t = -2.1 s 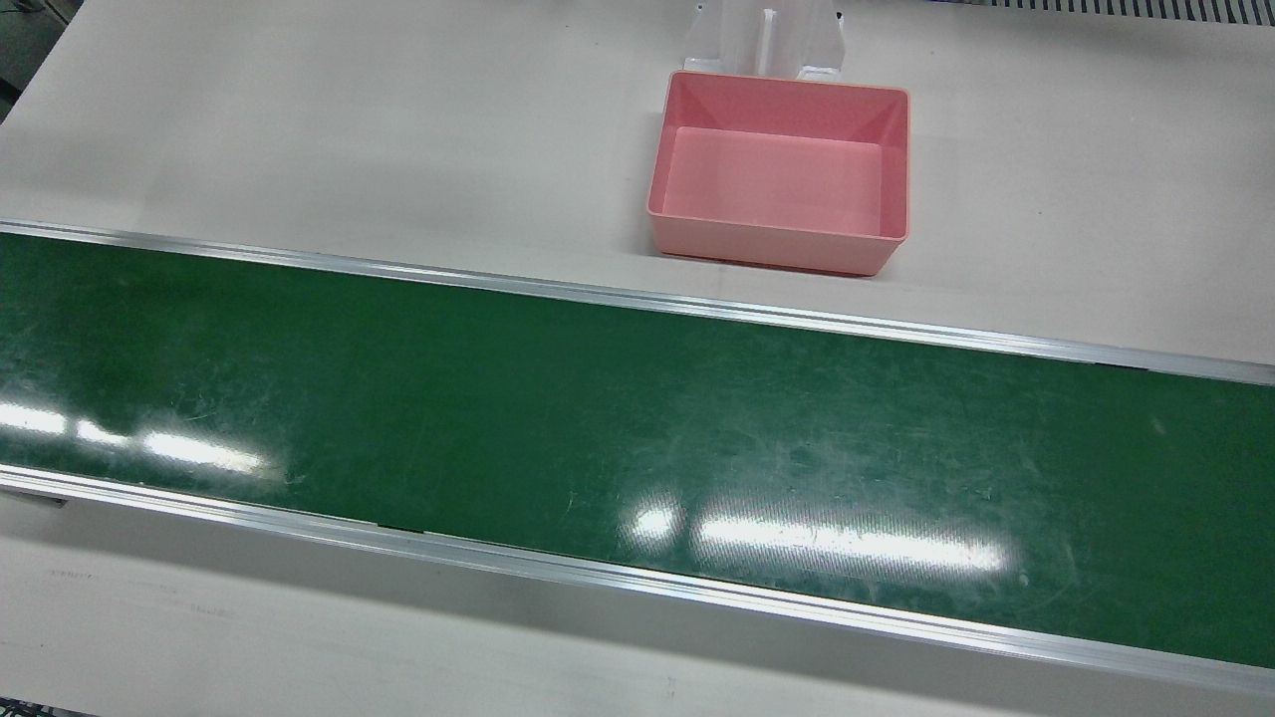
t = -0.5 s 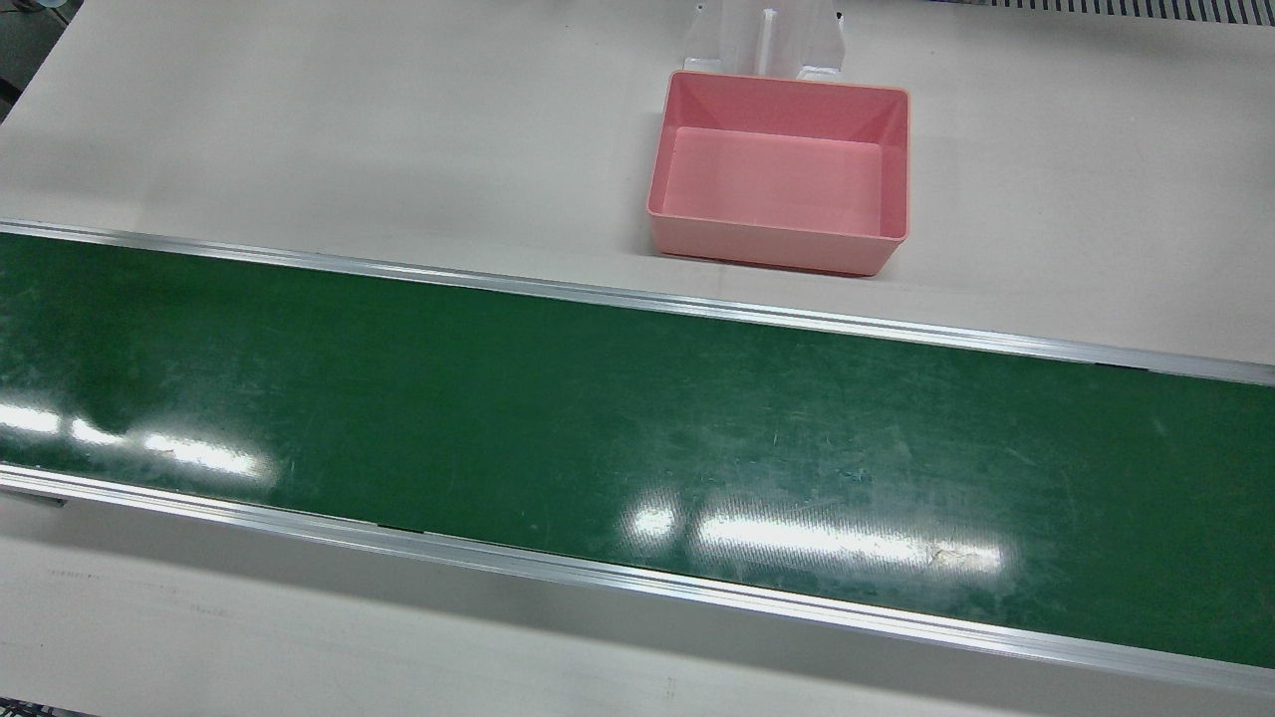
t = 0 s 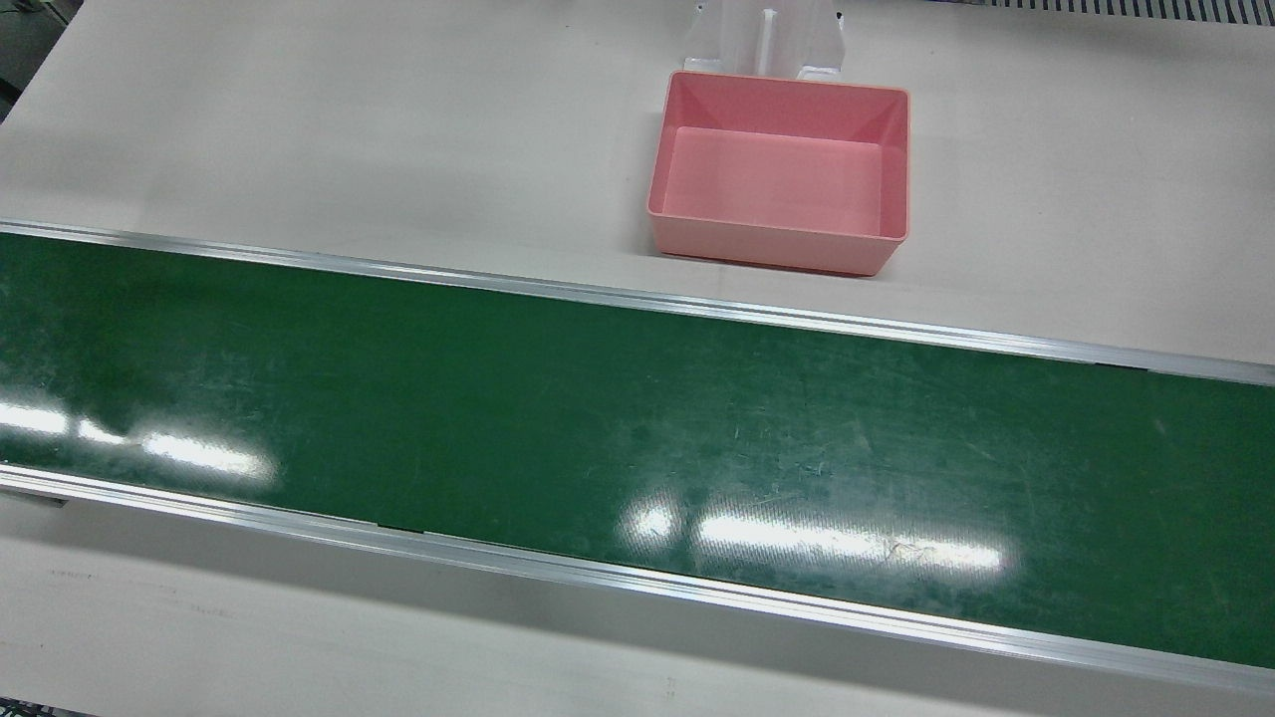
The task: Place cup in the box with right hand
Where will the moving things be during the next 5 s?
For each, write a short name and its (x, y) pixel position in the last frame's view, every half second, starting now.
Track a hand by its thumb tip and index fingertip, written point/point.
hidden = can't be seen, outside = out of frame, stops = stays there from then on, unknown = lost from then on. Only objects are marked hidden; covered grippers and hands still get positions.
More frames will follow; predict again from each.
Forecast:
blue plastic cup: hidden hidden hidden hidden hidden hidden hidden (1270, 534) (1252, 526) (1229, 519) (1185, 512)
white five-fingered robot hand: outside outside outside outside outside outside outside outside outside (231, 315)/(158, 423) (369, 332)/(303, 459)

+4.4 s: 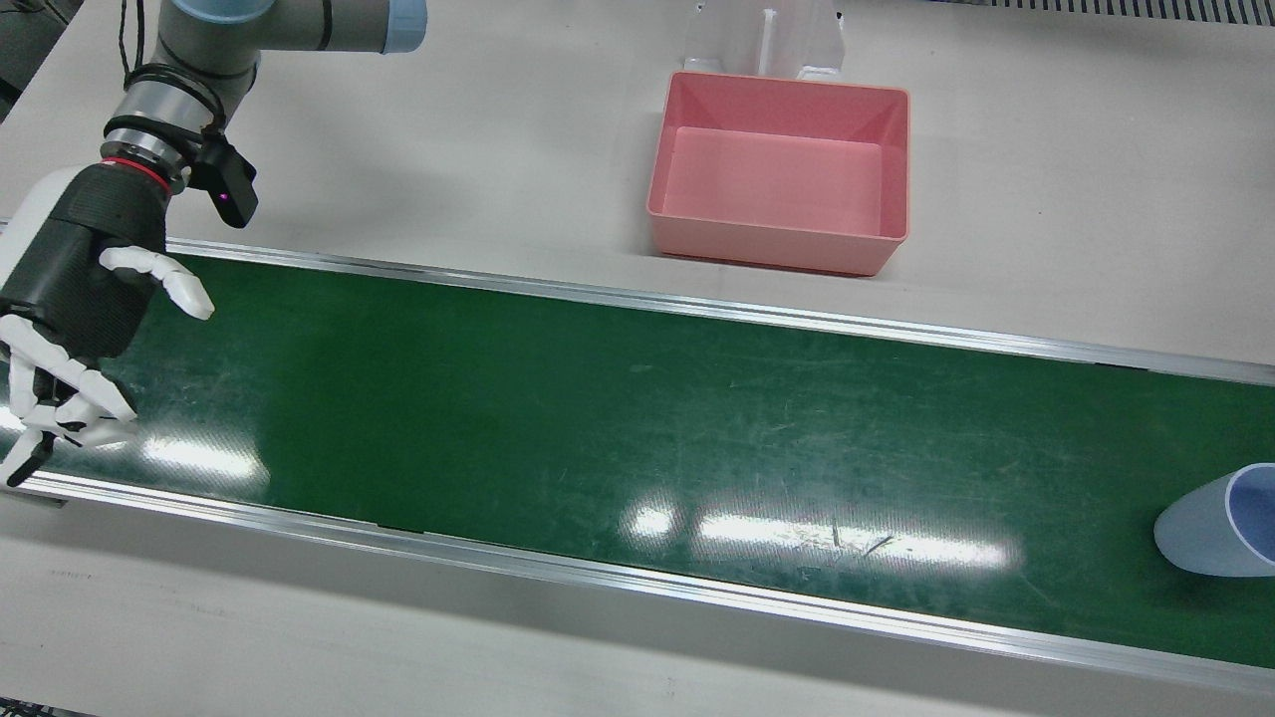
blue plastic cup: (1237, 520) (1193, 513) (1148, 506) (1103, 499) (1055, 492) (1008, 485) (960, 478) (914, 471) (869, 465) (824, 459) (779, 453)
white five-fingered robot hand: (207, 313)/(133, 416) (345, 329)/(278, 453) (483, 345)/(423, 490) (562, 349)/(515, 502) (567, 339)/(537, 486) (550, 343)/(513, 497) (533, 348)/(490, 507) (528, 360)/(479, 514) (537, 378)/(482, 518) (545, 397)/(485, 522) (553, 405)/(489, 525)

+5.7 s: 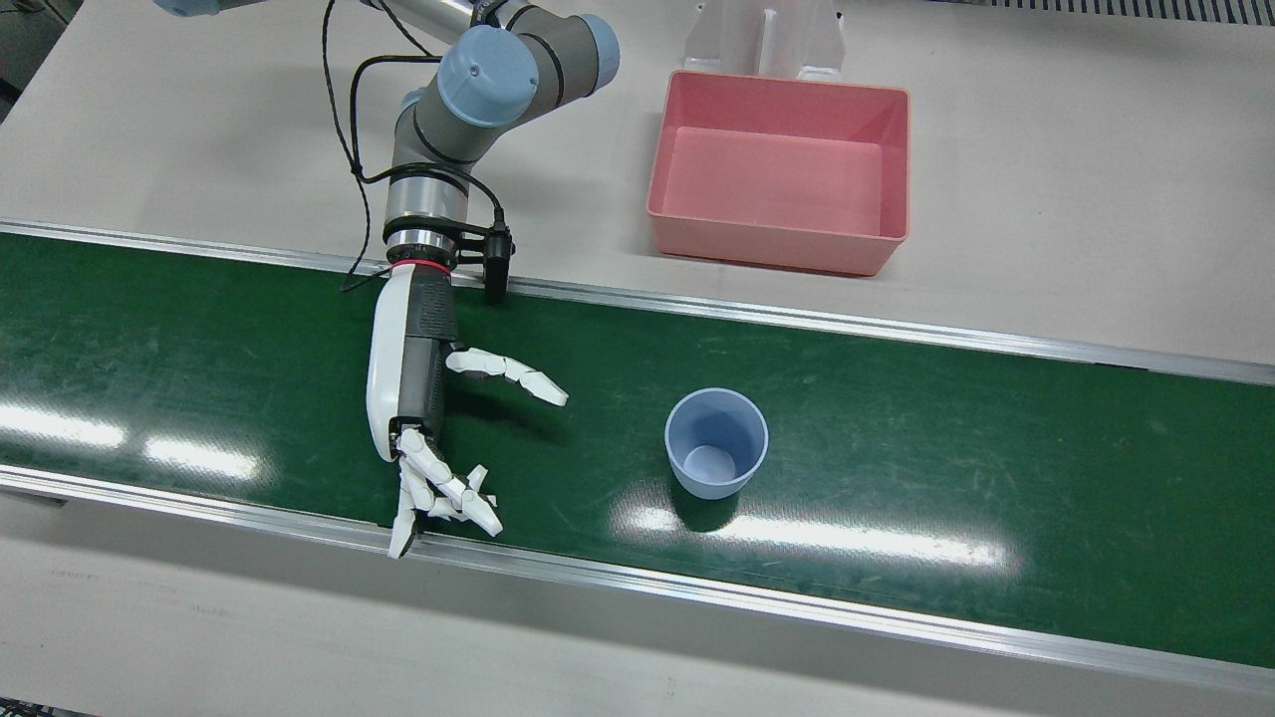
blue plastic cup: (715, 444) (671, 438) (628, 432) (586, 426) (544, 419) (502, 414) (461, 408) (421, 402) (382, 397) (345, 392) (307, 387)
white five-fingered robot hand: (564, 400)/(498, 530) (559, 385)/(498, 524) (553, 369)/(498, 518) (478, 304)/(409, 467) (344, 256)/(263, 434) (188, 246)/(105, 437) (121, 245)/(46, 443) (176, 256)/(121, 456) (223, 266)/(182, 465) (252, 275)/(213, 466) (280, 285)/(244, 468)

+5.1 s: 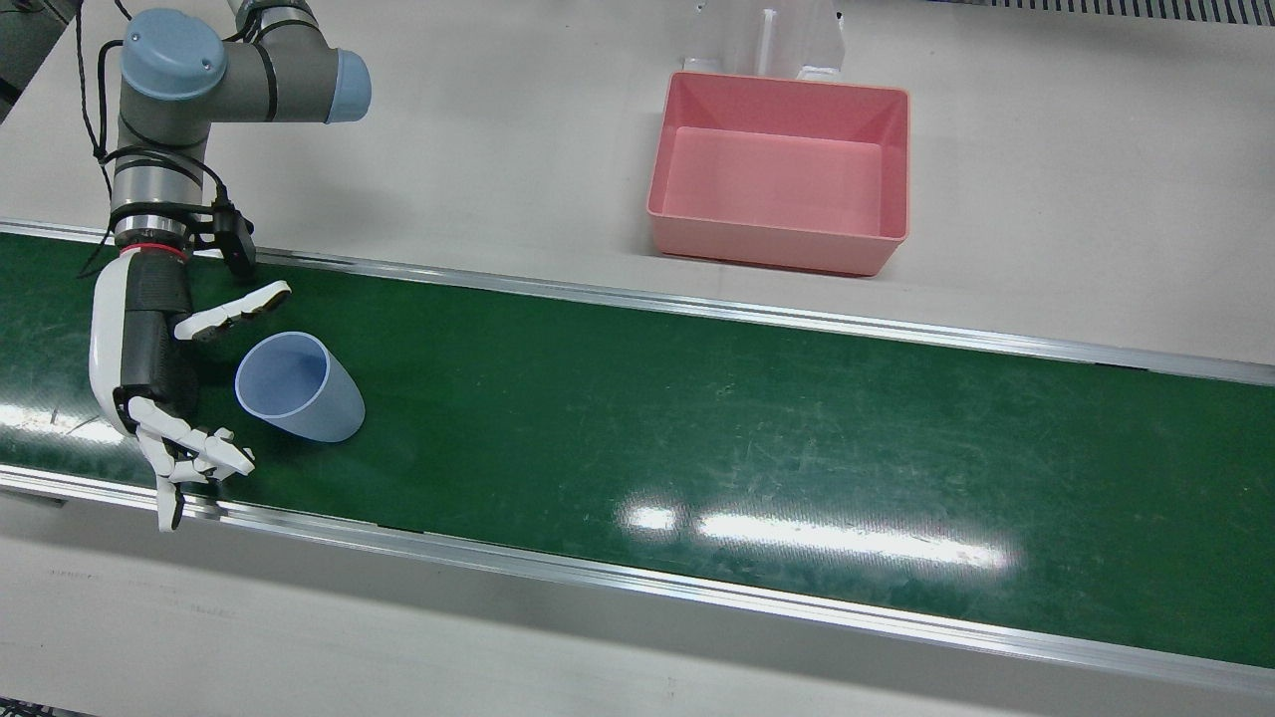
blue plastic cup: (299, 386) (269, 382) (240, 377) (232, 323) (342, 248) (562, 158) (743, 90) (762, 114) (737, 147) (713, 179) (714, 174)
white five-fingered robot hand: (287, 287)/(251, 468) (299, 287)/(265, 457) (312, 287)/(280, 445) (304, 274)/(274, 397) (392, 219)/(388, 321) (574, 125)/(616, 222) (726, 54)/(802, 145) (749, 77)/(808, 161) (736, 39)/(790, 151) (724, 2)/(772, 140) outside

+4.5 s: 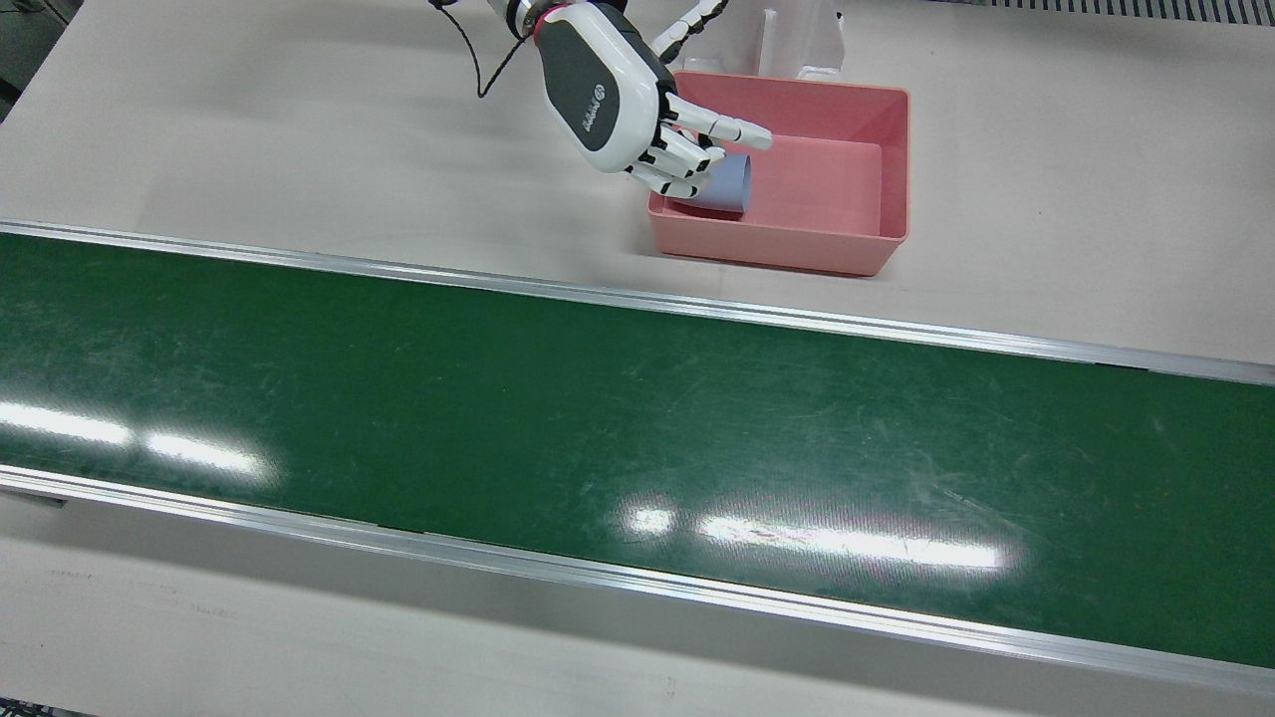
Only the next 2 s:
blue plastic cup: (711, 181) (714, 174) (718, 167) (721, 159) (723, 151)

